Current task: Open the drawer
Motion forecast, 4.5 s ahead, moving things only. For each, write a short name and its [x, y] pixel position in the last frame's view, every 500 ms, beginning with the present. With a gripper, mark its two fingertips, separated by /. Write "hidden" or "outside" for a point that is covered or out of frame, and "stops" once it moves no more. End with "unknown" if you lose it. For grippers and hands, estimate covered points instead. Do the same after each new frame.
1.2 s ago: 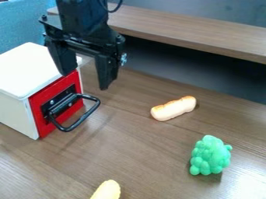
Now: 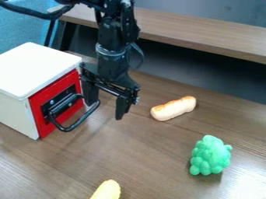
red-fronted wooden drawer with black handle: [38, 94] [38, 94] [38, 94] [39, 94] [42, 95] [49, 98] [67, 105] [80, 111] [81, 111] [82, 112]
black robot gripper: [91, 105]/[118, 119] [86, 106]/[111, 121] [77, 115]/[101, 130] [72, 123]/[94, 138] [80, 129]/[102, 143] [92, 136]/[114, 149] [113, 145]/[134, 160] [128, 149]/[149, 165] [122, 131]/[145, 147] [116, 113]/[141, 129]

